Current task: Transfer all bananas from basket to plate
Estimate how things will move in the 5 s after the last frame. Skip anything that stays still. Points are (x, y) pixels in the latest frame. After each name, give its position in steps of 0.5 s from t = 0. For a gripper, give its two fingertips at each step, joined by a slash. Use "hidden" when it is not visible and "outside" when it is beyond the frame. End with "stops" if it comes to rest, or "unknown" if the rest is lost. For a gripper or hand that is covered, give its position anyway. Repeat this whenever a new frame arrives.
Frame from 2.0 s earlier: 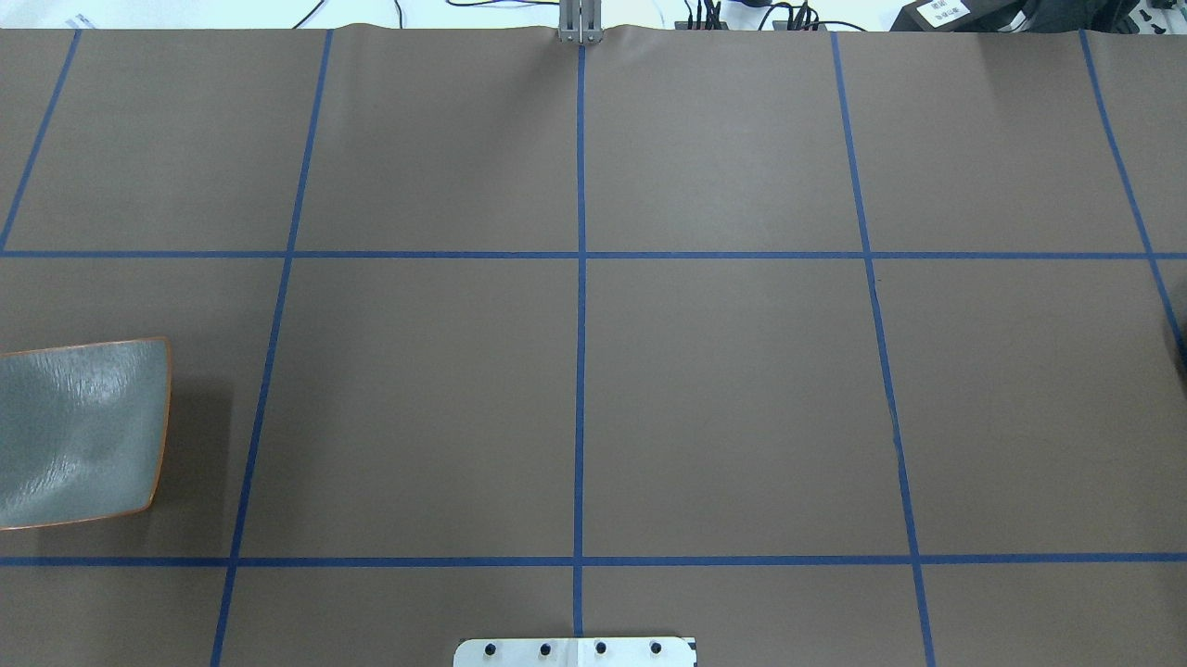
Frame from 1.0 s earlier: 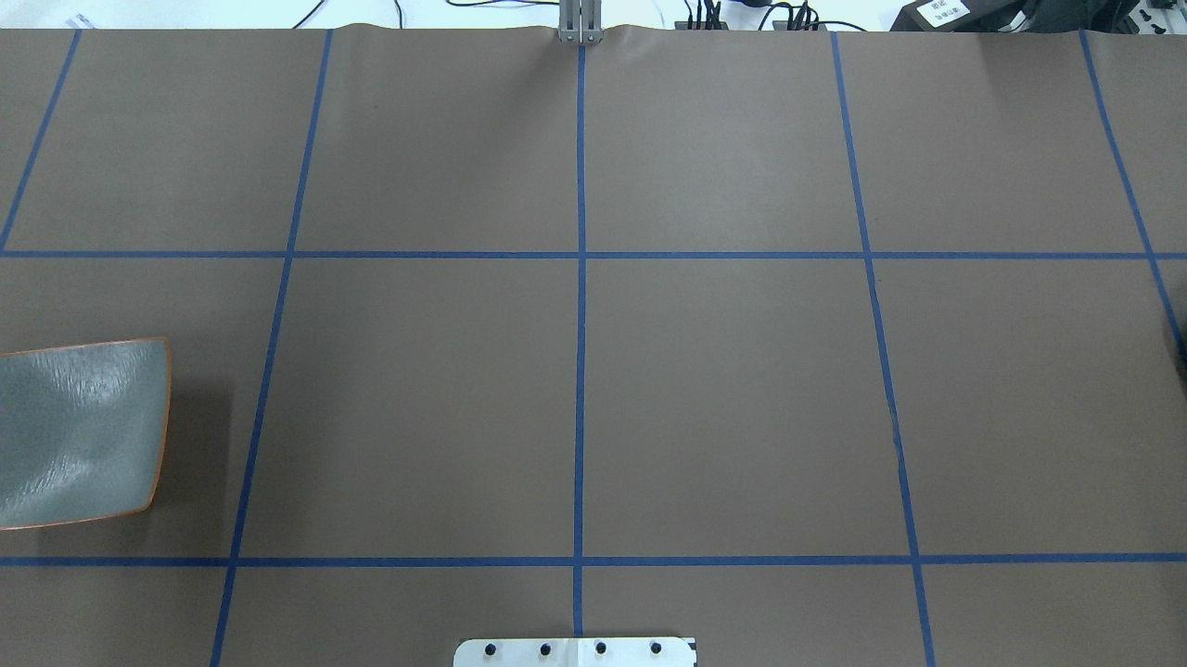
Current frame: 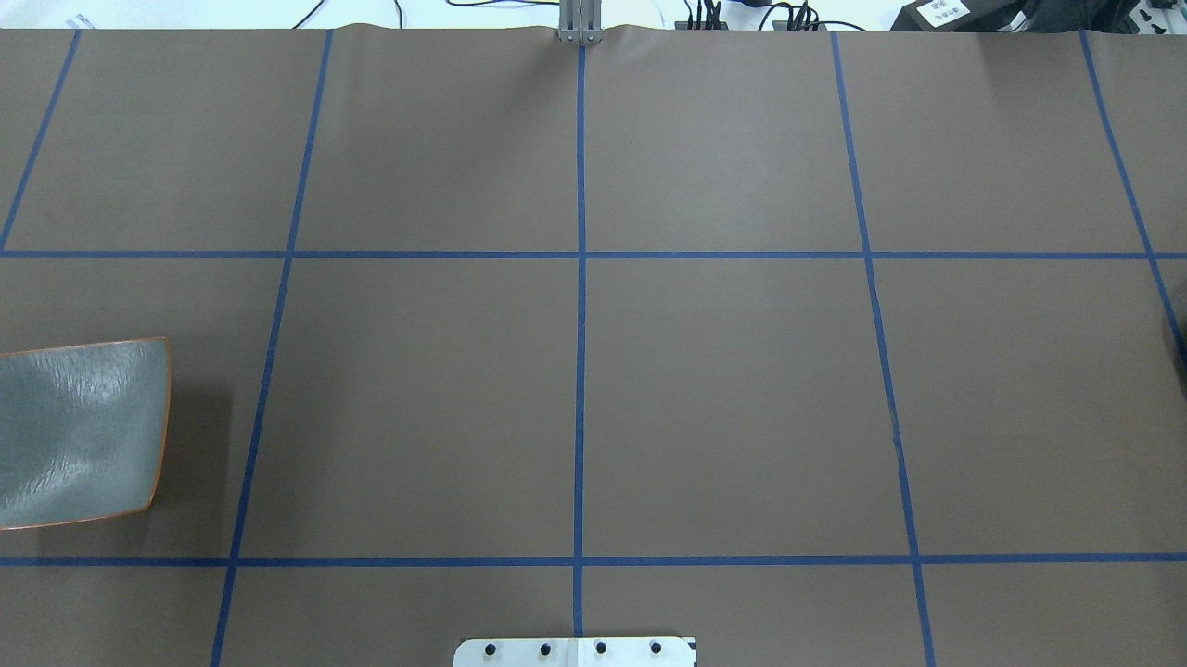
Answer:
curved yellow banana: hidden hidden hidden hidden hidden (1110, 103) (937, 127) (802, 154) (725, 176) (648, 198) (629, 195)
robot's left gripper: outside outside outside outside outside outside/(34, 95) (172, 110)/(236, 67) (328, 131)/(388, 79) (471, 156)/(529, 90) (531, 156)/(588, 79) (568, 163)/(622, 84)
robot's right gripper: outside outside outside outside outside (1156, 130)/(1185, 132) (938, 128)/(966, 135) (792, 168)/(821, 175) (711, 197)/(742, 203) (651, 210)/(684, 216) (626, 208)/(660, 215)

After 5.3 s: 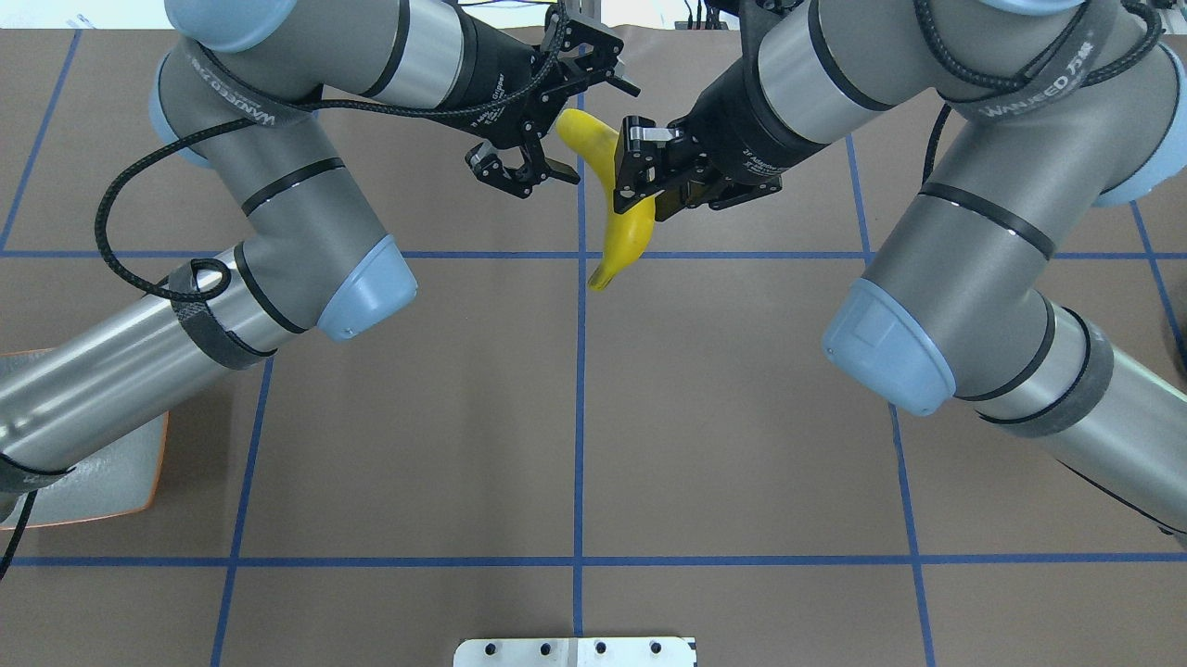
curved yellow banana: (618, 193) (610, 190) (603, 187) (601, 187) (589, 195) (423, 251) (211, 331) (114, 374) (64, 400) (46, 418) (56, 430)
robot's left gripper: (573, 171)/(626, 93) (578, 172)/(628, 95) (594, 160)/(625, 111) (601, 157)/(623, 121) (592, 162)/(614, 126) (443, 224)/(462, 192) (216, 295)/(237, 269) (92, 362)/(117, 340) (62, 381)/(89, 362) (54, 390)/(82, 371) (45, 398)/(76, 376)
robot's right gripper: (620, 204)/(654, 211) (611, 194)/(646, 201) (601, 187)/(636, 195) (594, 190)/(631, 197) (608, 173)/(681, 188) (701, 145)/(783, 168) (766, 131)/(845, 157) (797, 124)/(874, 151) stops

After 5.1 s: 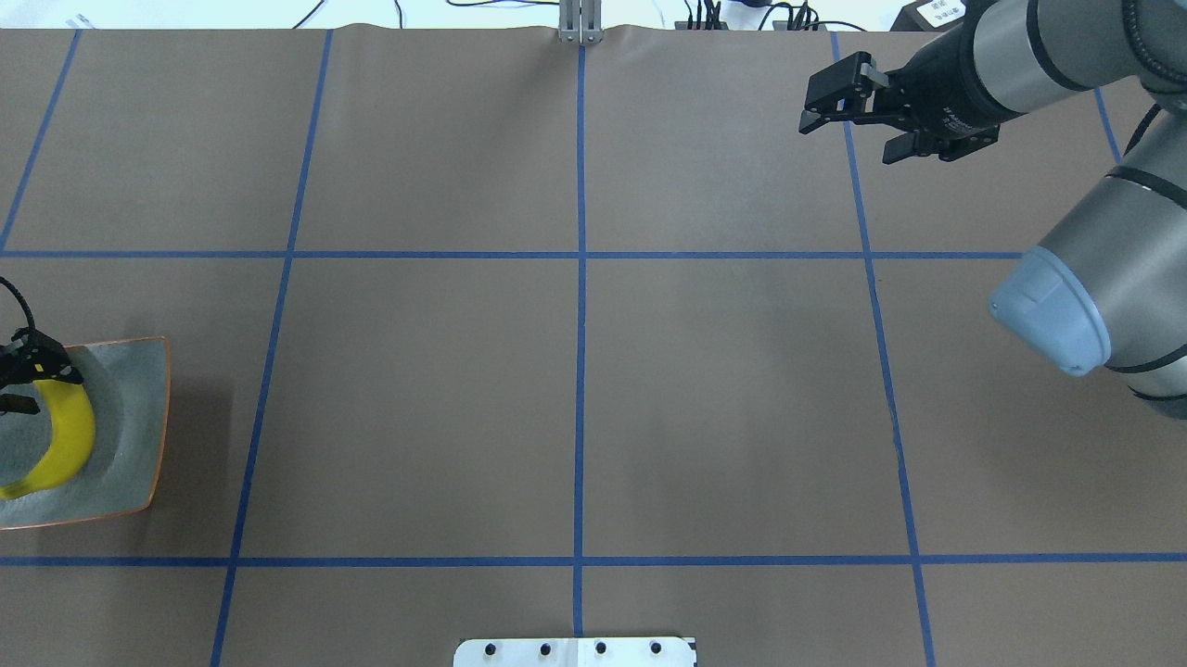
robot's left gripper: (42, 400)/(77, 376) (22, 408)/(86, 369) (18, 355)/(78, 313) (20, 280)/(76, 239) (35, 251)/(90, 210) (46, 239)/(100, 198) (45, 236)/(99, 195) (43, 236)/(96, 194) (31, 232)/(83, 188) stops
robot's right gripper: (806, 126)/(882, 153) (837, 134)/(913, 161) (958, 160)/(1037, 176) (1163, 196)/outside outside outside outside outside outside outside outside

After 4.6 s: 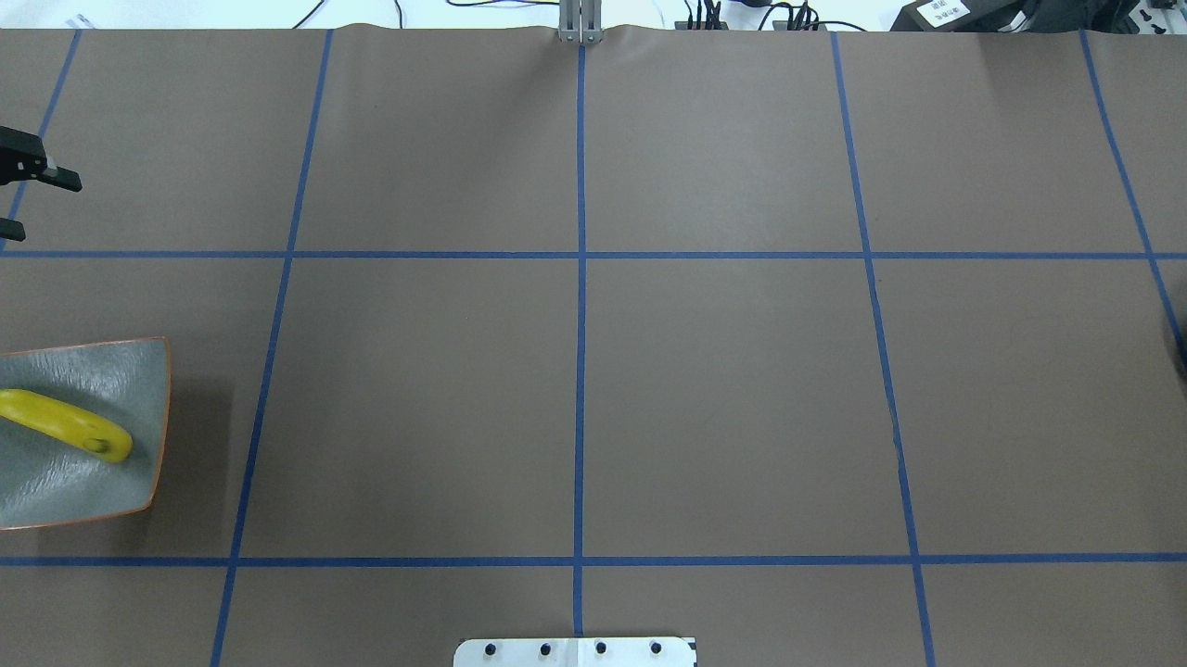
dark-tipped yellow banana: hidden hidden hidden hidden hidden hidden (972, 78) (820, 108) (667, 138) (585, 156) (568, 162)
robot's left gripper: (26, 229)/(78, 185) (25, 228)/(76, 183) (25, 228)/(76, 183) (26, 229)/(77, 184) (30, 225)/(81, 180) (69, 180)/(121, 132) (178, 126)/(229, 69) (317, 111)/(368, 45) (434, 111)/(487, 38) (493, 114)/(546, 37) (514, 132)/(568, 55)
robot's right gripper: outside outside outside outside outside outside (974, 120)/(1001, 126) (772, 134)/(802, 142) (621, 184)/(654, 194) (565, 199)/(600, 208) (551, 205)/(587, 215)

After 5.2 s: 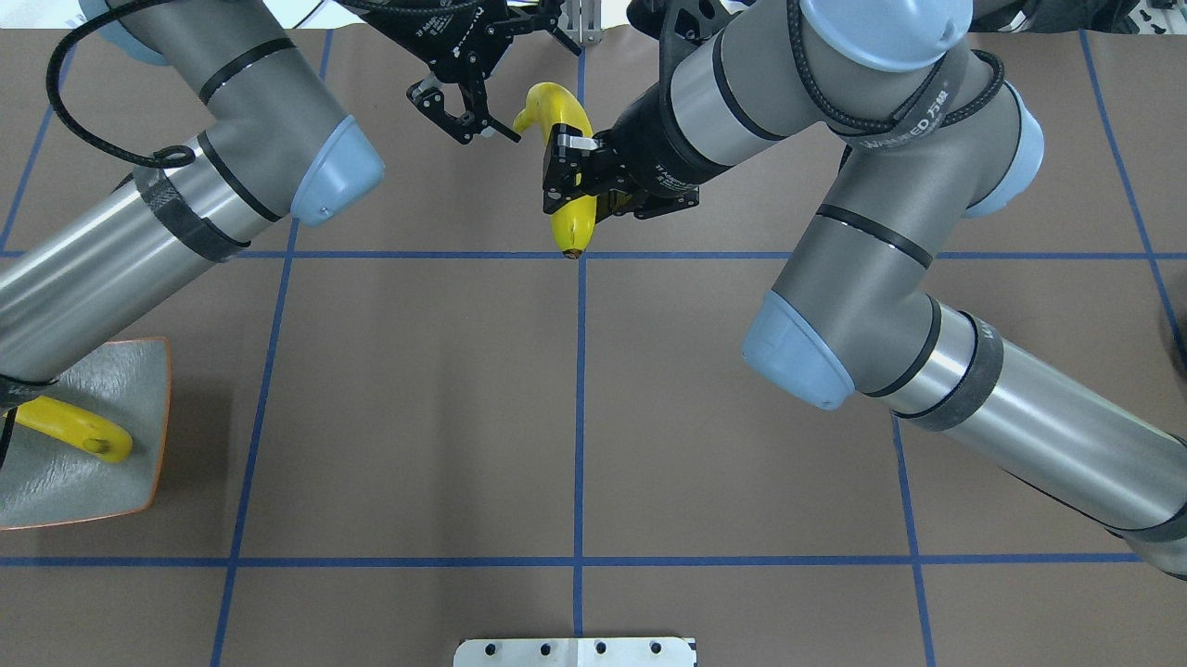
dark-tipped yellow banana: (566, 161) (553, 156) (550, 152) (551, 152) (527, 169) (370, 221) (169, 280) (100, 299) (85, 301) (96, 329) (97, 393)
robot's left gripper: (518, 136)/(573, 59) (524, 139)/(579, 62) (540, 138)/(581, 80) (551, 132)/(576, 95) (534, 141)/(559, 105) (365, 195)/(388, 164) (174, 239)/(197, 211) (100, 285)/(120, 253) (78, 288)/(88, 253) (92, 332)/(101, 299) (77, 385)/(89, 353)
robot's right gripper: (547, 204)/(582, 214) (537, 198)/(573, 209) (532, 195)/(568, 206) (530, 195)/(570, 207) (561, 189)/(641, 211) (675, 177)/(747, 202) (722, 170)/(791, 196) (738, 173)/(807, 200) (755, 180)/(823, 206) (776, 183)/(843, 210) (779, 184)/(846, 210)

